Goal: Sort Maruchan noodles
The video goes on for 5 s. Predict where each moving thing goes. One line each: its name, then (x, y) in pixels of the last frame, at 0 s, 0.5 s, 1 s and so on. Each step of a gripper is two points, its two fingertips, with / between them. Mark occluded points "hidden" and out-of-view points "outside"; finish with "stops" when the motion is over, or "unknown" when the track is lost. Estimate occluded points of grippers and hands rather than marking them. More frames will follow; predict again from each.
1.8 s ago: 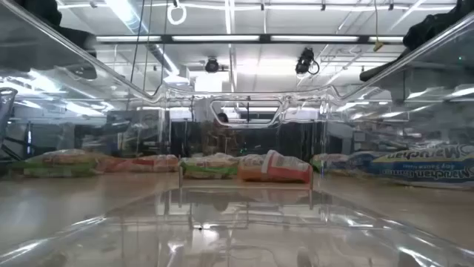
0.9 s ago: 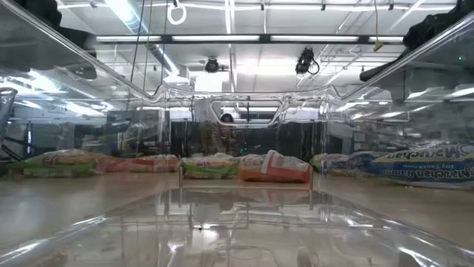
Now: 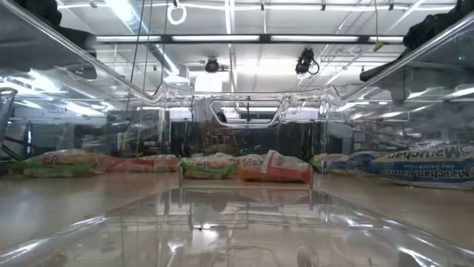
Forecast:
green ramen packet: (61, 163) (61, 163) (61, 163) (61, 163) (67, 163) (84, 164) (100, 164) (105, 164) (113, 161) (137, 124) (83, 39)
left gripper: (96, 77)/(92, 73) (89, 93)/(81, 89) (108, 96)/(74, 93) (103, 121)/(58, 111) (102, 138)/(50, 127) (106, 145)/(54, 137) (110, 153)/(58, 148) (108, 158)/(66, 156) (110, 158)/(78, 159) (126, 118)/(102, 125) (80, 30)/(65, 37)

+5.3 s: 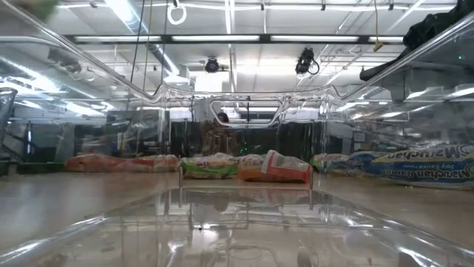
left gripper: (16, 0)/(1, 4) outside outside outside outside outside outside outside (149, 52)/(136, 65) (158, 97)/(137, 106) (182, 142)/(159, 157)
right gripper: (360, 75)/(362, 79) (359, 67)/(361, 71) (357, 33)/(360, 35) (342, 0)/(347, 0) (304, 2)/(307, 3) (289, 8)/(290, 14) (289, 9)/(290, 19) (288, 8)/(288, 12) (293, 0)/(294, 5) (302, 0)/(303, 0) (304, 4)/(305, 6)

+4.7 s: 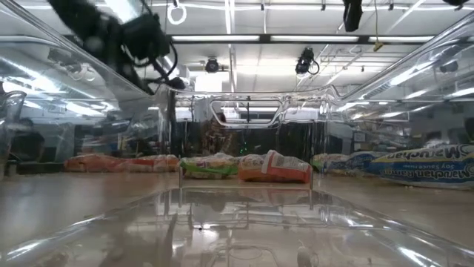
green ramen packet: (210, 167) (210, 167) (213, 125) (216, 83) hidden hidden hidden (2, 135) stops
left gripper: (164, 128)/(138, 133) (194, 152)/(173, 172) (200, 113)/(183, 126) (207, 75)/(192, 80) outside outside outside outside outside outside (224, 16)/(221, 9)
right gripper: (305, 0)/(307, 0) (304, 7)/(304, 10) (302, 6)/(302, 15) (300, 6)/(300, 19) outside outside outside outside outside outside (332, 85)/(344, 86)

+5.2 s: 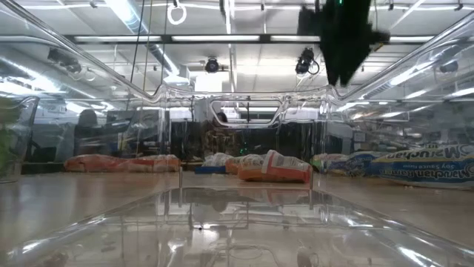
green ramen packet: (326, 163) (326, 163) (326, 163) (326, 163) (326, 163) (325, 163) (316, 152) (294, 125) (272, 97) (263, 87) (257, 81)
left gripper: (224, 16)/(221, 9) outside (210, 10)/(203, 1) (204, 6)/(198, 9) (198, 6)/(194, 16) (197, 9)/(193, 16) (208, 14)/(201, 18) (231, 30)/(219, 39) (254, 46)/(237, 60) (258, 54)/(241, 66) (258, 60)/(241, 69)
right gripper: (332, 85)/(344, 86) (324, 127)/(345, 127) (313, 147)/(339, 147) (307, 151)/(332, 151) (305, 157)/(326, 156) (308, 165)/(323, 163) (304, 150)/(312, 149) (286, 112)/(293, 111) (269, 74)/(273, 74) (259, 61)/(263, 61) (251, 53)/(255, 54)

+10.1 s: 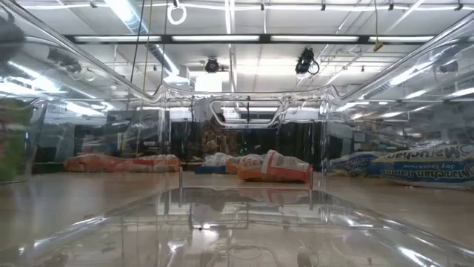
green ramen packet: (9, 139) (9, 139) (9, 139) (9, 139) (7, 139) (7, 139) (6, 139) (2, 137) (1, 136) stops
clear plastic bin: (16, 139) (16, 139) (16, 139) (15, 139) (15, 139) (14, 139) (14, 139) (10, 138) (8, 137) stops

